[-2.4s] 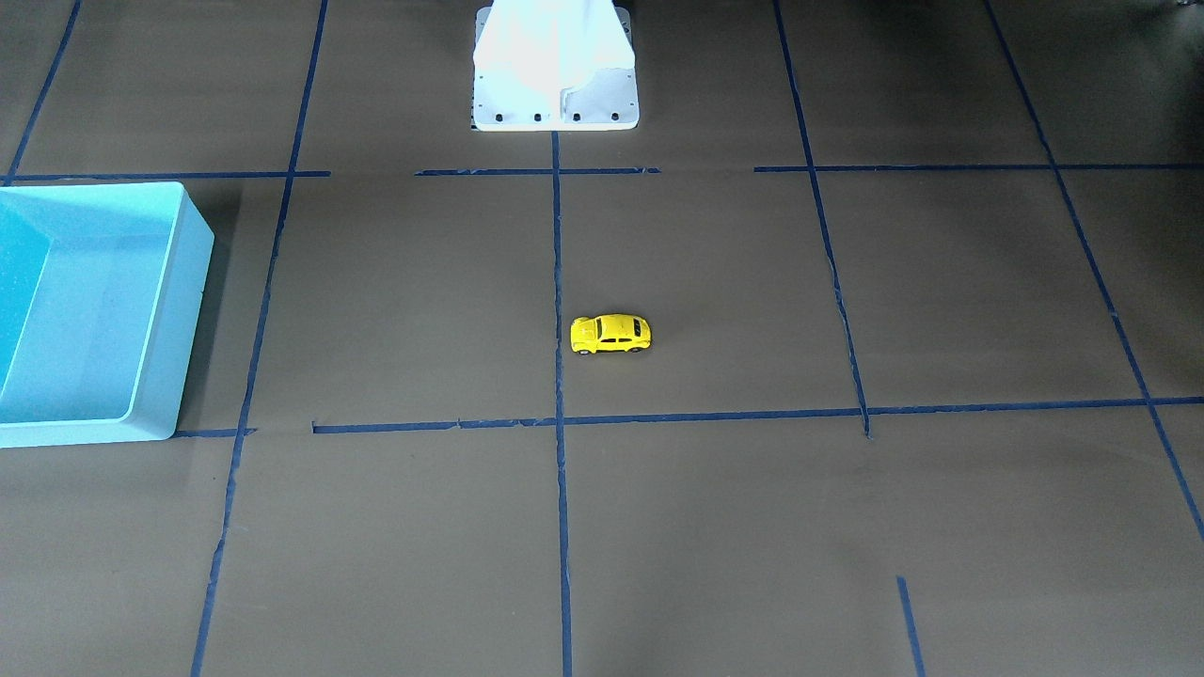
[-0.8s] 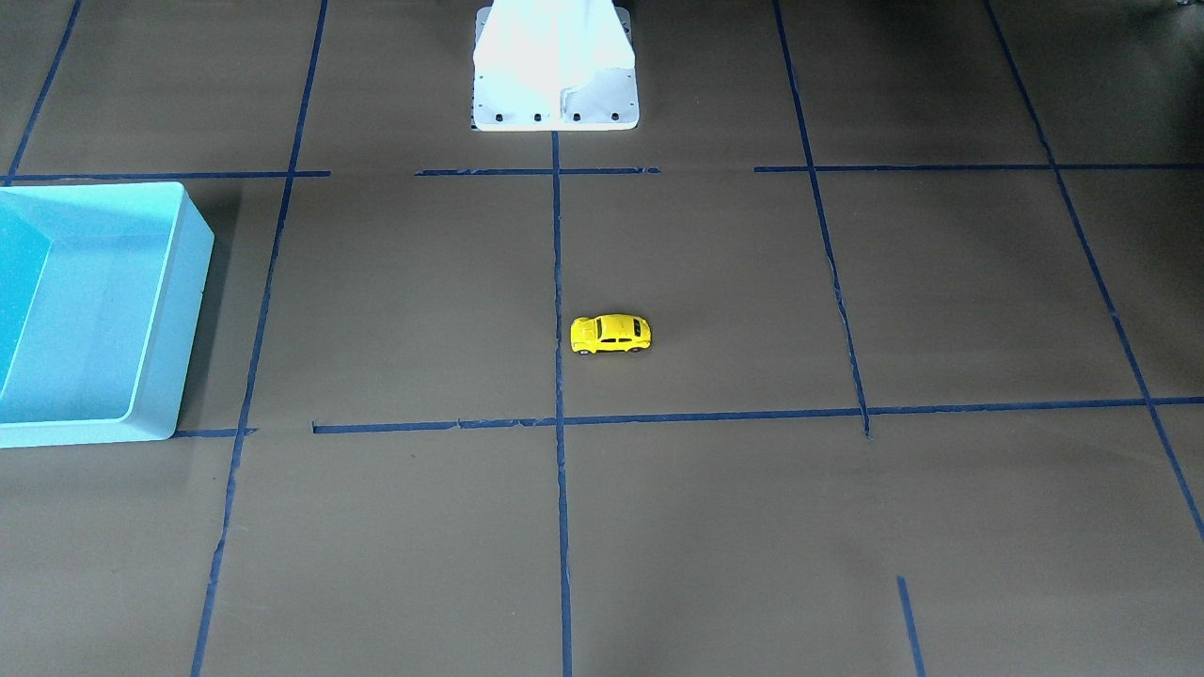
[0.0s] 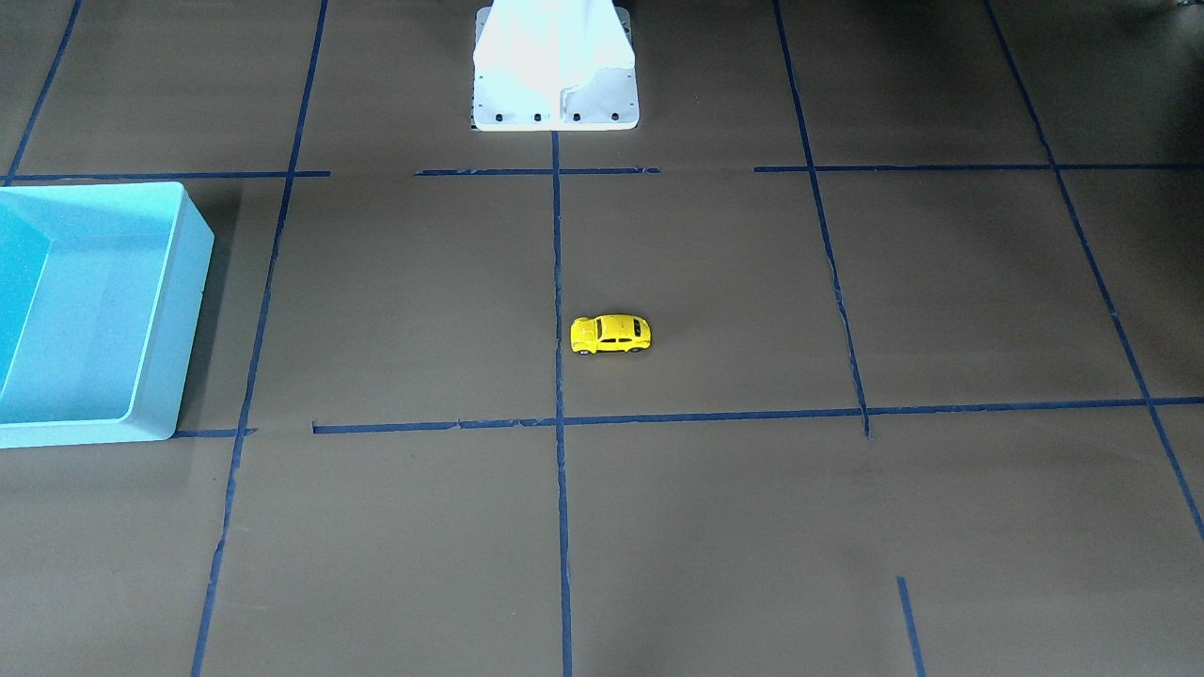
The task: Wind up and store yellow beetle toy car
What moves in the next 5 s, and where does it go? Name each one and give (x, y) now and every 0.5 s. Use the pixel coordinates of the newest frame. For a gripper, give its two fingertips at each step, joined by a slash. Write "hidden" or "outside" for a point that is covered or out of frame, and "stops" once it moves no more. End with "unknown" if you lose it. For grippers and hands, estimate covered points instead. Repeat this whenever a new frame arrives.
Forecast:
robot's left gripper: outside outside/(1131, 293) (1057, 315)/(978, 273) (886, 280)/(847, 220) (794, 273)/(783, 211) (739, 286)/(739, 226) (688, 316)/(685, 255) (641, 332)/(637, 271) (636, 342)/(632, 282) (638, 354)/(634, 295) (633, 365)/(627, 306)

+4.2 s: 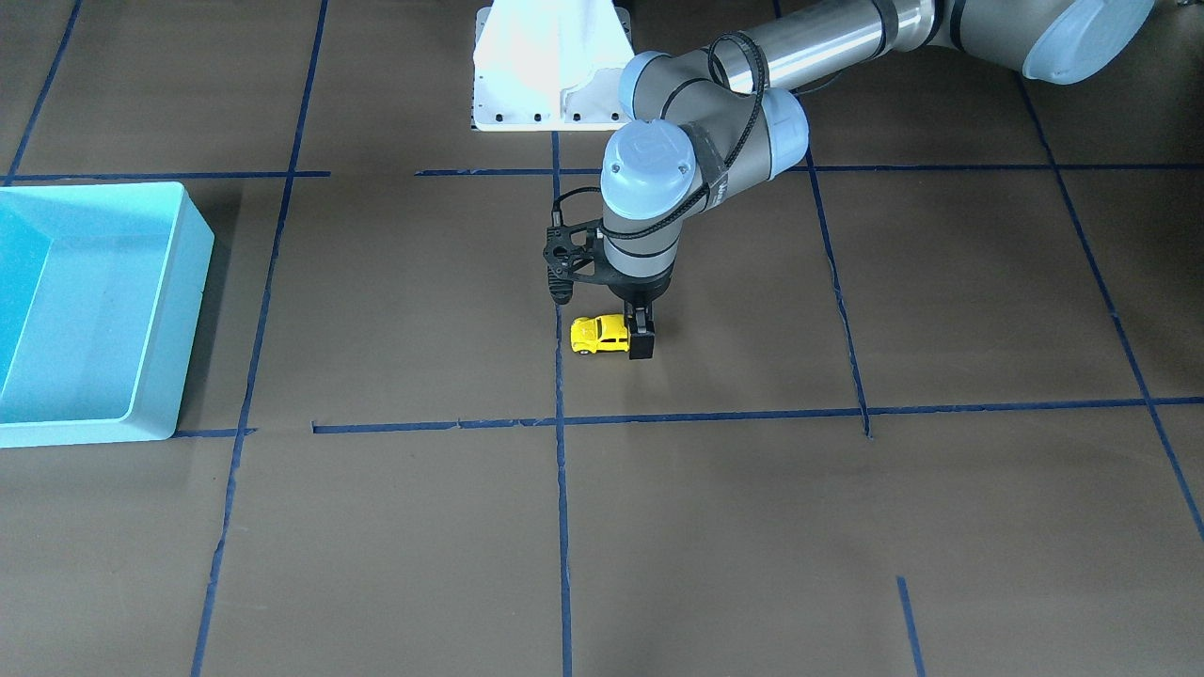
robot's left gripper: (637, 349)/(632, 289) (638, 359)/(633, 300) (628, 364)/(622, 305) (623, 361)/(618, 303) (619, 364)/(613, 310) (610, 361)/(605, 313) (613, 359)/(608, 314) (612, 354)/(609, 320) (612, 348)/(610, 320) (610, 344)/(609, 315) (597, 348)/(598, 319)

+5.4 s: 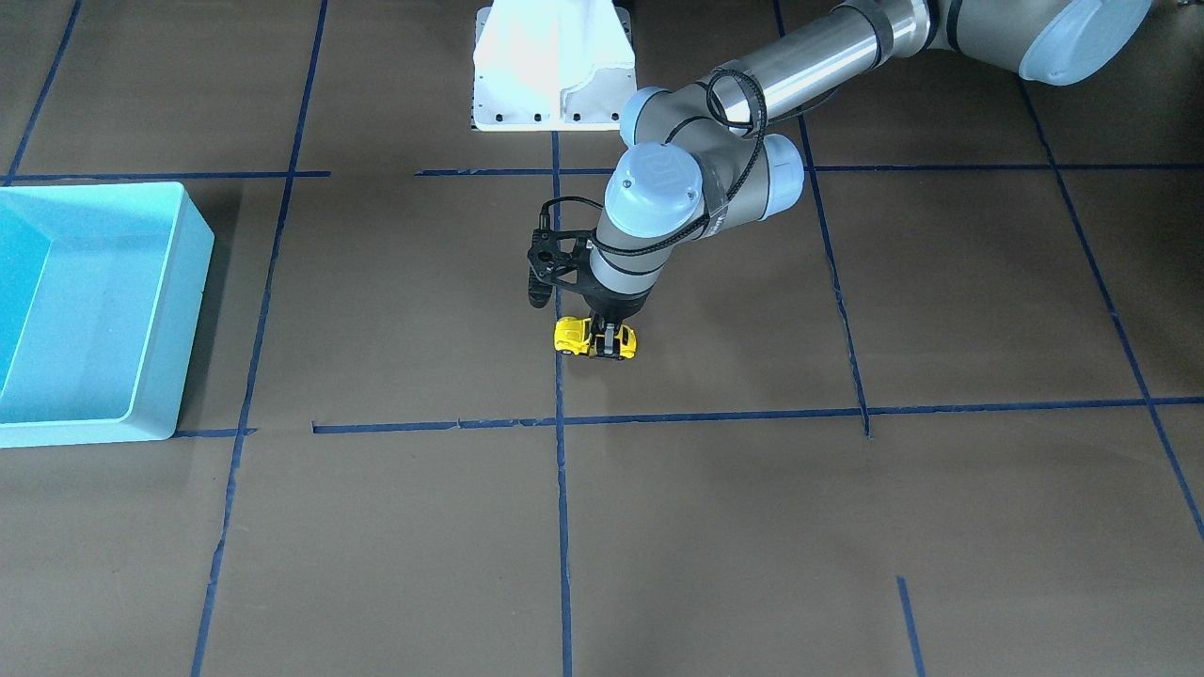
yellow beetle toy car: (595, 338) (603, 340) (611, 341) (630, 342) (674, 339) (659, 337) (607, 333) (556, 330) (412, 329) (252, 329) (250, 329)
robot's left gripper: (595, 350)/(597, 322) (601, 354)/(602, 326) (608, 354)/(609, 326) (625, 354)/(625, 326) (667, 350)/(667, 322) (728, 353)/(726, 324) (794, 352)/(789, 314) (808, 358)/(799, 299) (826, 365)/(813, 304) (859, 345)/(836, 281) (917, 320)/(880, 255)

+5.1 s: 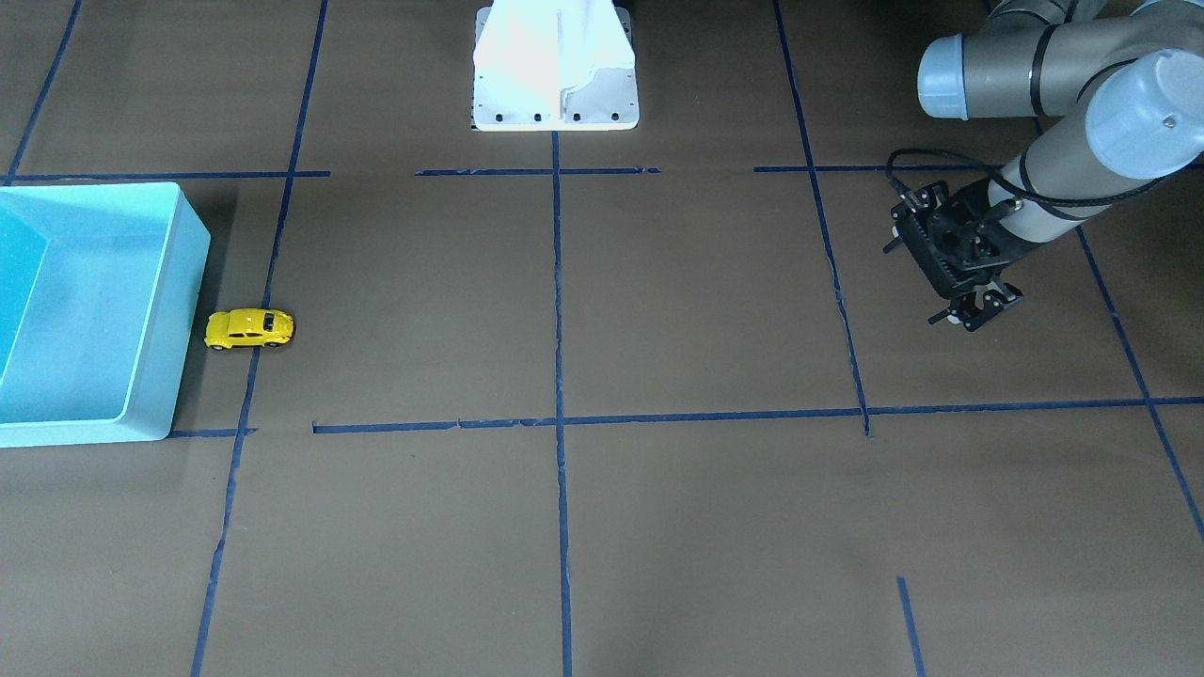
robot's left gripper: (929, 318)/(889, 254) (1070, 308)/(1003, 261) outside/(1133, 264) outside outside outside outside outside stops
robot's right gripper: outside (7, 232)/outside (49, 206)/outside (109, 204)/(37, 251) (111, 214)/(42, 267) (120, 219)/(51, 273) (178, 200)/(111, 262) (160, 198)/(117, 269) (179, 196)/(153, 266) (214, 228)/(199, 293) (228, 275)/(216, 338)

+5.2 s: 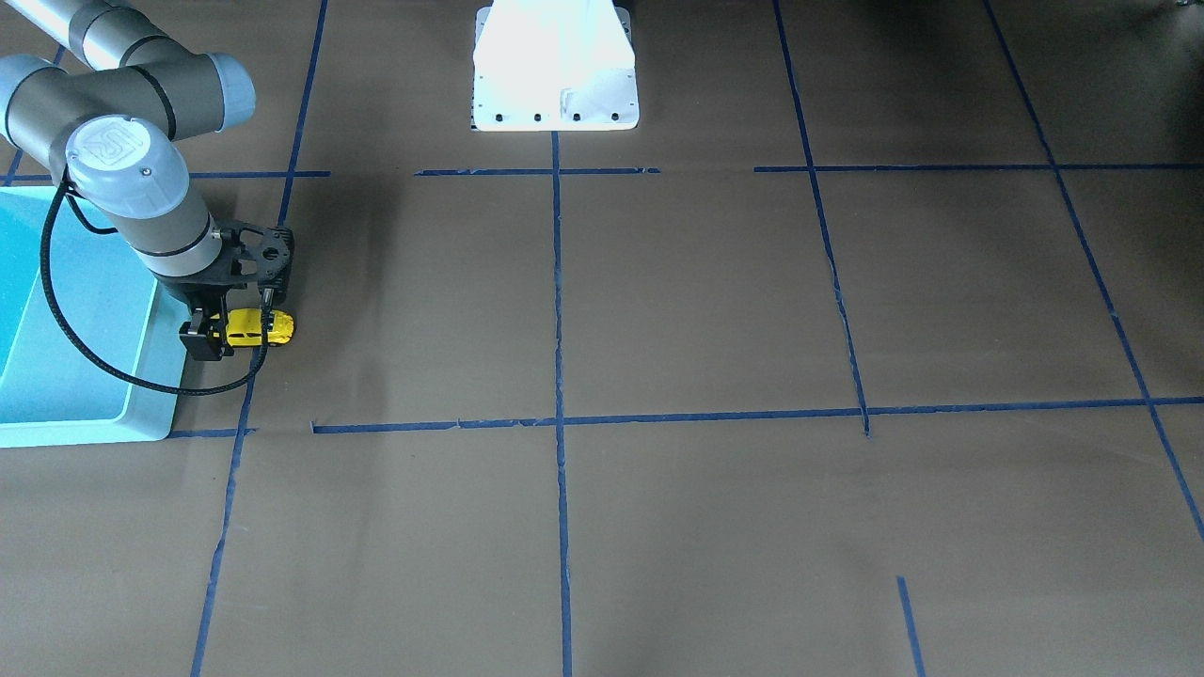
yellow beetle toy car: (250, 329) (250, 329) (247, 328) (242, 326) (221, 316) (161, 285) (100, 254) (95, 272) (96, 290) (105, 300) (114, 309)
robot's right gripper: (238, 288)/(226, 349) (253, 290)/(245, 350) (255, 292)/(247, 349) (252, 316)/(251, 345) (234, 280)/(231, 311) (174, 243)/(168, 276) (103, 239)/(98, 271) (88, 255)/(84, 285) (98, 279)/(93, 309) (108, 284)/(102, 316) (113, 267)/(103, 322)

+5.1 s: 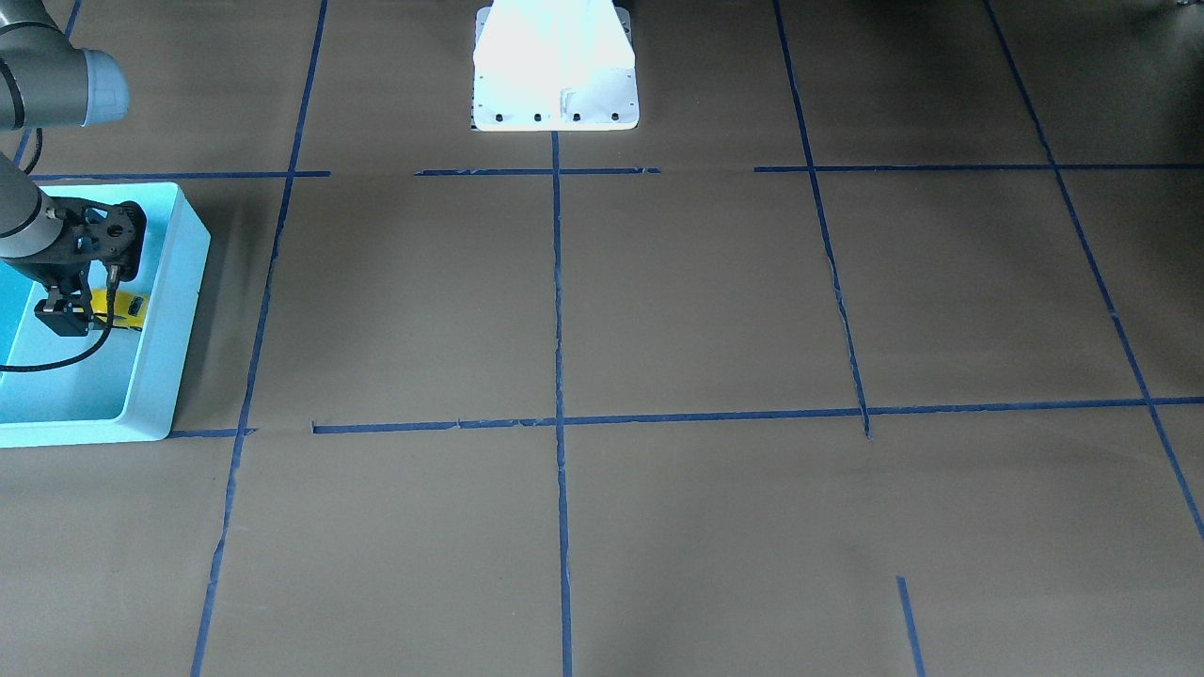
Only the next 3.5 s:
robot's right gripper: (113, 263)/(102, 324) (86, 263)/(68, 327) outside outside outside outside outside outside

